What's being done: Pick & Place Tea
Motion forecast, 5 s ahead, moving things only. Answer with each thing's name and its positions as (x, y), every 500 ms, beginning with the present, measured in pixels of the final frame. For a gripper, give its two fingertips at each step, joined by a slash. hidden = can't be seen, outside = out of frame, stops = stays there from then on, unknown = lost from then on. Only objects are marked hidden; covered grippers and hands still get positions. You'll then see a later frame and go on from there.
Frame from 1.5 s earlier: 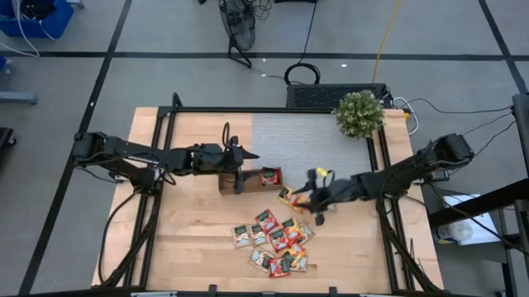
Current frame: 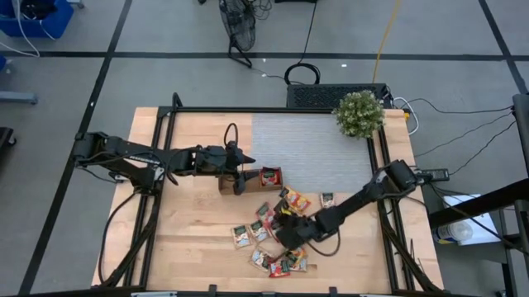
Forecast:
red tea packet: (266, 214) (268, 191) (269, 172) (269, 173) (268, 173) stops
robot's left gripper: (257, 161)/(260, 174) (256, 162)/(261, 172) (261, 165)/(266, 174) (263, 165)/(266, 173) (265, 170)/(265, 170) (265, 177)/(265, 177) (271, 176)/(271, 176) (271, 179)/(271, 179) (271, 177)/(271, 178) (272, 172)/(272, 180) (269, 156)/(271, 168)
robot's right gripper: (273, 216)/(273, 216) (278, 188)/(278, 188) (271, 176)/(271, 176) (271, 176)/(271, 176) (270, 182)/(271, 181) (292, 182)/(294, 178) (300, 180)/(302, 177) stops

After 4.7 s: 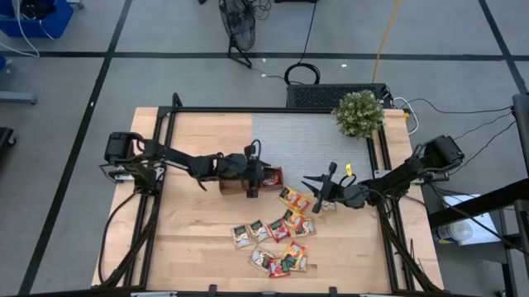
robot's left gripper: (272, 166)/(272, 176) (260, 155)/(261, 167) (238, 153)/(240, 164) stops
robot's right gripper: (301, 180)/(302, 177) (286, 184)/(286, 181) (268, 186)/(268, 186) (269, 182)/(269, 182) (271, 180)/(271, 180) (275, 182)/(275, 182) (274, 184)/(274, 184) (274, 184)/(274, 184) (270, 180)/(270, 180) stops

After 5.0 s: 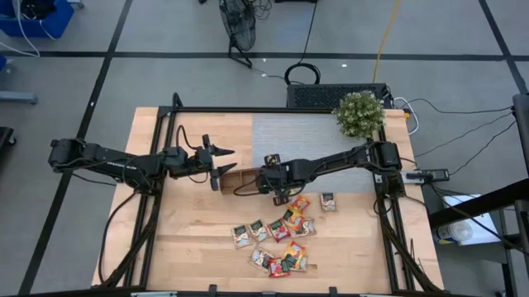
red tea packet: (279, 230) (279, 230) (279, 230) (278, 230) (278, 230) (278, 230) (276, 218) (275, 191) (274, 178) stops
robot's right gripper: (268, 180)/(268, 180) (268, 186)/(268, 186) (267, 184)/(267, 184) (285, 223)/(284, 220) (287, 245)/(282, 235) (282, 242)/(279, 235) (278, 229)/(278, 229) (273, 190)/(273, 190) (273, 184)/(273, 182) (271, 186)/(272, 179) (270, 185)/(271, 178)

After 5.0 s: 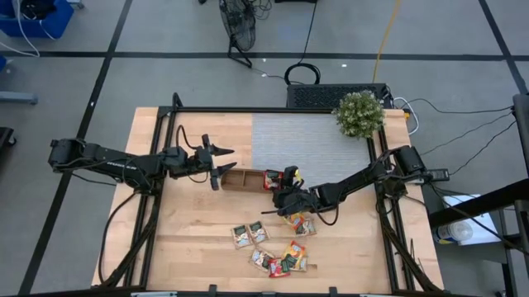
robot's right gripper: (270, 185)/(271, 178) (267, 187)/(268, 186) (274, 189)/(274, 189) (271, 189)/(271, 189) (268, 188)/(268, 188) (270, 189)/(270, 189) (268, 181)/(268, 175) (272, 183)/(271, 176) (272, 182)/(272, 175) (273, 175)/(273, 169) (272, 177)/(273, 171)

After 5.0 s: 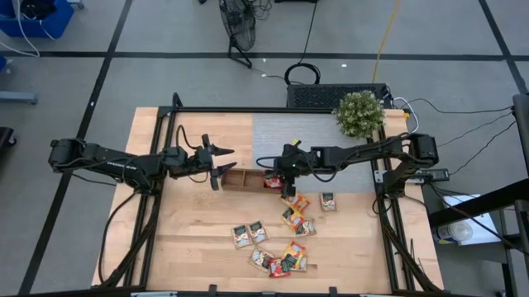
red tea packet: (279, 267) (279, 267) (279, 267) (279, 267) (279, 267) (279, 267) (279, 267) (279, 267) (279, 267) (274, 268) (269, 270)
robot's right gripper: (272, 177)/(273, 171) (271, 179)/(271, 179) (274, 184)/(274, 184) (277, 181)/(277, 181) (277, 179)/(279, 172) (278, 194)/(279, 184) (296, 271)/(290, 259) (290, 269)/(283, 262) (290, 270)/(282, 265) (284, 271)/(277, 266) (281, 271)/(274, 266)

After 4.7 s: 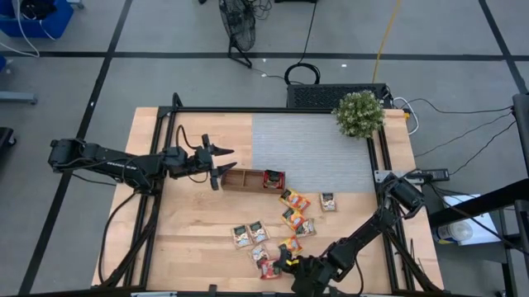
red tea packet: (271, 269) (268, 271) (265, 273) (261, 275) (257, 274) (252, 274) (250, 274) (250, 274) (250, 273) (252, 267) (255, 261)
beige tea packet: (260, 256) (259, 255) (259, 255) (259, 255) (259, 255) (259, 256) (259, 256) (259, 256) (259, 255) (261, 250) (264, 245)
beige tea packet: (257, 232) (257, 232) (257, 232) (257, 232) (257, 232) (257, 232) (257, 232) (257, 232) (257, 231) (260, 226) (262, 221)
robot's left gripper: (236, 151)/(238, 162) (236, 151)/(238, 162) (236, 151)/(238, 162) (236, 151)/(238, 162) (236, 151)/(238, 162) (236, 151)/(238, 162) (236, 153)/(238, 164) (239, 222)/(233, 234) (250, 279)/(244, 291) (251, 251)/(249, 262) (249, 257)/(249, 259)
robot's right gripper: (281, 271)/(274, 266) (285, 277)/(277, 273) (275, 272)/(268, 267) (270, 277)/(264, 270) (264, 278)/(259, 270) (253, 260)/(249, 252) (273, 277)/(269, 268) (292, 260)/(289, 251) (296, 255)/(293, 245) stops

